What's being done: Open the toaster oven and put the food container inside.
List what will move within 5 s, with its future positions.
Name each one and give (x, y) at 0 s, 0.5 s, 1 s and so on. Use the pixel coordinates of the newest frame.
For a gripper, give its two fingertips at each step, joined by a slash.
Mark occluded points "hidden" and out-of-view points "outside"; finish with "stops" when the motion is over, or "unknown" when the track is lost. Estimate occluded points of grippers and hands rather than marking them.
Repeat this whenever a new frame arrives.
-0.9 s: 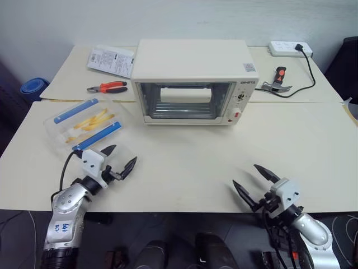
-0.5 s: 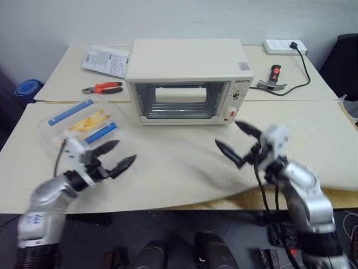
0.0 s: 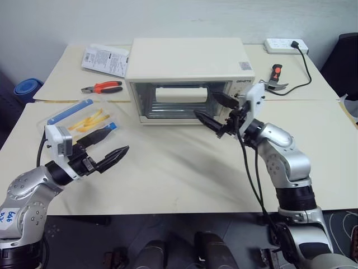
glass toaster oven door with white handle: (180, 103) (179, 124) (182, 137) (182, 141) (180, 143) stops
clear food container with blue clips and fries: (81, 126) (81, 126) (81, 126) (81, 126) (81, 126) (80, 126) (75, 129) (71, 132) (128, 132) (170, 136) (171, 135)
left gripper: (112, 128)/(129, 146) (105, 109)/(119, 119) (141, 127)/(145, 131) (112, 131)/(114, 134) (66, 131)/(69, 135) (37, 130)/(40, 135) (43, 133)/(46, 140) (41, 138)/(44, 148) (98, 133)/(100, 146) (143, 126)/(140, 133) (116, 123)/(122, 131)
right gripper: (194, 111)/(212, 93) (190, 158)/(204, 133) (203, 177)/(213, 151) (204, 173)/(214, 145) (203, 163)/(213, 134) (201, 156)/(212, 125) (201, 156)/(212, 126) (202, 156)/(214, 126) (208, 159)/(221, 131) (215, 159)/(231, 132) (214, 186)/(220, 167)

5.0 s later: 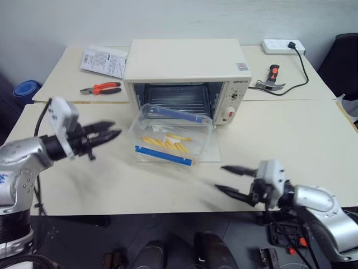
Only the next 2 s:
glass toaster oven door with white handle: (180, 145) (180, 145) (177, 145) (175, 135) (174, 108)
clear food container with blue clips and fries: (171, 135) (177, 116) (173, 106) (171, 103) (171, 103)
left gripper: (116, 123)/(122, 131) (152, 134)/(155, 136) (140, 131)/(145, 135) (115, 142)/(124, 156) (103, 149)/(115, 168)
right gripper: (214, 186)/(220, 167) (199, 145)/(200, 143) (211, 137)/(212, 135) (227, 135)/(228, 132) (221, 116)/(224, 113)

